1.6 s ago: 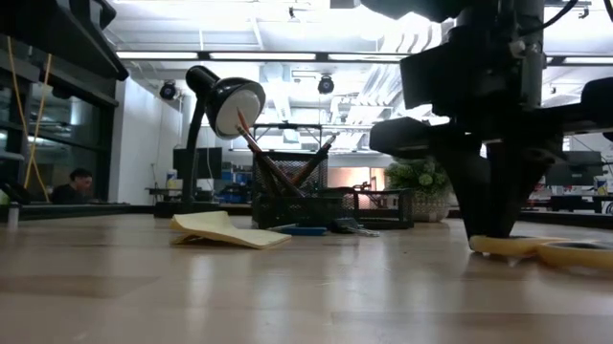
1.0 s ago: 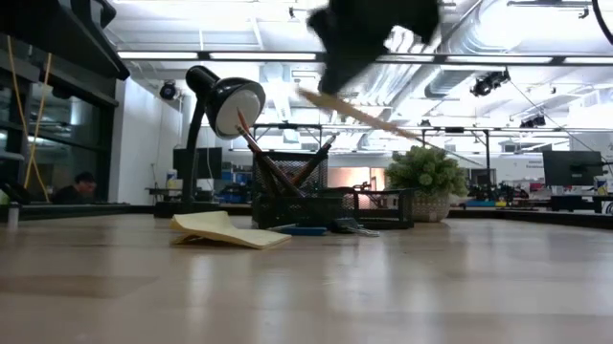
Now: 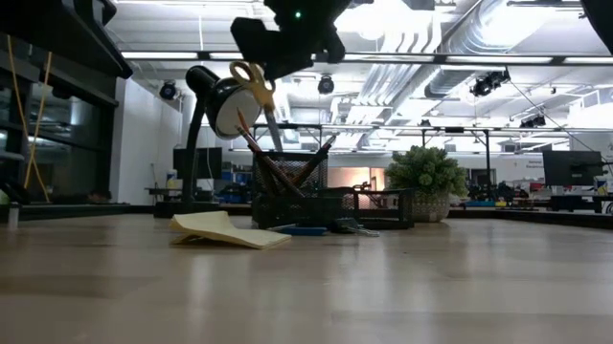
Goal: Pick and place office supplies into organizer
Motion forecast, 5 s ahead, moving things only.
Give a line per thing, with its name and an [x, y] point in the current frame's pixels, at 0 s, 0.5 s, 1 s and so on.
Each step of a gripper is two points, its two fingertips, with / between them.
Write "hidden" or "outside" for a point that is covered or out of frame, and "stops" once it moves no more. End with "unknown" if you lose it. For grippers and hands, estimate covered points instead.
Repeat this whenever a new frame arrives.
yellow-handled scissors: [261, 101] [263, 126] [265, 151] [265, 161] stops
yellow sticky note pad: [230, 230] [230, 230] [230, 230] [230, 230] [230, 230] [230, 230] [230, 230] [230, 230] [231, 231] [236, 233] [264, 233]
robot's left gripper: [129, 75]/[120, 73] [128, 76]/[119, 75] [131, 75]/[122, 74] [132, 74]/[124, 74] [134, 73]/[125, 73] [102, 100]/[89, 98] [147, 135]/[144, 122] [195, 190]/[203, 178] [195, 219]/[207, 209] [195, 243]/[206, 236] [261, 194]/[261, 194]
robot's right gripper: [270, 77]/[272, 77] [279, 115]/[280, 115] [259, 122]/[267, 123] [279, 70]/[287, 74] [266, 54]/[272, 67] [247, 114]/[254, 124] [374, 138]/[373, 141] [454, 136]/[450, 134] [455, 124]/[451, 124] [444, 117]/[440, 118] [456, 127]/[453, 128]

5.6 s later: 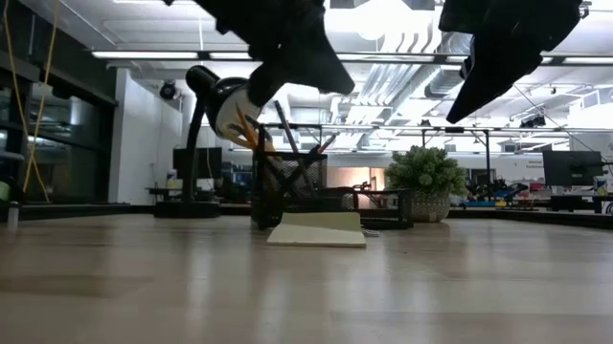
yellow sticky note pad: [317, 230] [317, 230] [317, 230] [316, 231] [315, 232] [307, 234] [338, 211] [376, 158] [380, 154] [364, 183] [364, 197]
robot's left gripper: [355, 87]/[355, 87] [353, 124]/[353, 123] [337, 186]/[335, 187] [352, 208]/[346, 210] [337, 225]/[330, 231] [333, 228]/[333, 228] [347, 195]/[347, 195] [400, 110]/[400, 110] [368, 133]/[368, 133] [367, 163]/[367, 163] [366, 169]/[366, 169]
robot's right gripper: [451, 120]/[449, 123] [450, 119]/[448, 122] [453, 119]/[451, 123] [455, 118]/[452, 122] [456, 116]/[453, 120] [454, 116]/[451, 120] [464, 113]/[461, 116] [471, 66]/[469, 73] [471, 60]/[469, 67] stops

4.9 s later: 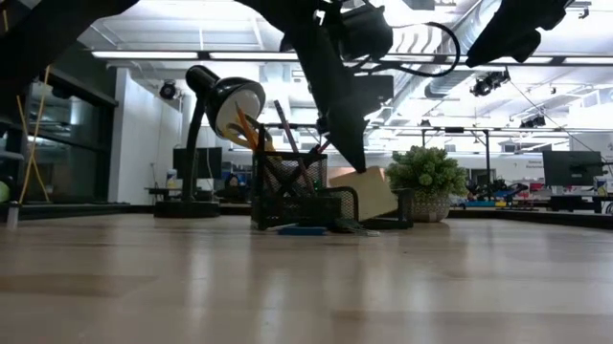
yellow sticky note pad: [363, 195] [367, 204] [362, 210] stops
robot's left gripper: [364, 170]/[364, 170] [368, 168]/[369, 168] [378, 138]/[381, 139] [373, 56]/[373, 55] [275, 92]/[273, 91] [187, 105]/[183, 103] [140, 57]/[135, 52] [108, 56]/[100, 48] [111, 57]/[103, 50] [112, 57]/[104, 50] [115, 56]/[108, 49]
robot's right gripper: [469, 59]/[467, 66] [469, 59]/[467, 66] [468, 60]/[466, 66] [461, 53]/[459, 61] [409, 101]/[410, 107] [376, 170]/[384, 175] [351, 199]/[362, 201] [366, 209]/[379, 210] [365, 228]/[378, 229] [351, 227]/[365, 229] [360, 229]/[372, 229]

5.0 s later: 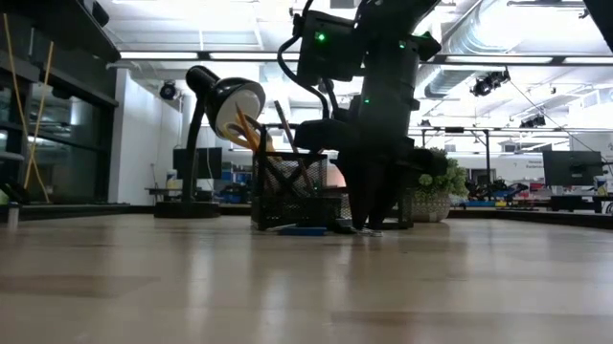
black binder clip: [353, 227] [353, 228] [350, 228] [350, 228] [352, 229] [354, 229] [332, 203] [305, 169] [295, 175] [292, 193] [291, 207]
robot's right gripper: [360, 229]/[372, 229] [361, 230]/[374, 231] [343, 217]/[356, 220] [364, 214]/[375, 214] [360, 231]/[371, 231] [363, 242]/[368, 242] [365, 232]/[366, 232] [312, 169]/[312, 169] [294, 171]/[294, 171] [295, 187]/[295, 186] [294, 187]/[293, 184]

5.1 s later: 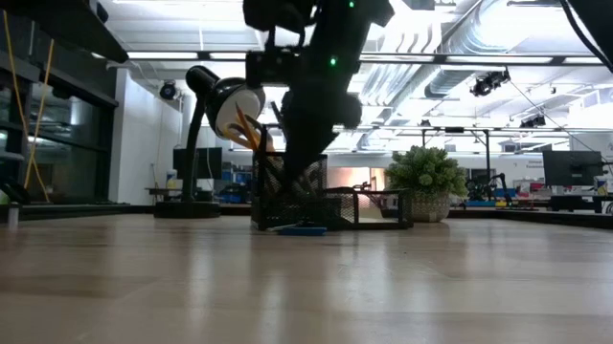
blue binder clip: [295, 227] [295, 227] [295, 227] [304, 217] [310, 210] [310, 210] [312, 210] [315, 210] [314, 208] [309, 195] [303, 181]
robot's right gripper: [288, 183]/[288, 181] [312, 207]/[312, 206] [309, 215]/[309, 214] [317, 224]/[318, 223] [317, 224]/[318, 223] [358, 210]/[350, 208] [319, 192]/[313, 186] [323, 194]/[313, 189] [325, 196]/[315, 192] [323, 198]/[315, 194] [322, 182]/[321, 182]

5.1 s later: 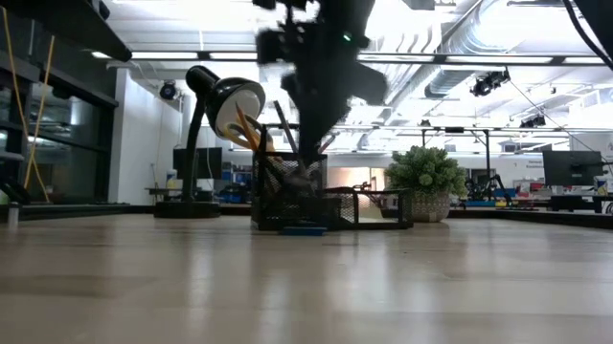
blue binder clip: [302, 179] [294, 170] [296, 206] [296, 206] hidden hidden hidden hidden hidden hidden [296, 204]
flat blue eraser: [304, 231] [304, 231] [304, 231] [304, 231] [304, 231] [304, 231] [304, 231] [302, 231] [301, 219] [299, 204] [298, 188]
robot's right gripper: [311, 166]/[310, 165] [292, 149]/[292, 149] [295, 150]/[295, 150] [288, 159]/[286, 161] [296, 205]/[294, 203] [302, 210]/[299, 209] [308, 229]/[303, 227] [304, 238]/[302, 236] [305, 236]/[304, 236] [303, 219]/[301, 220] [298, 179]/[295, 177]

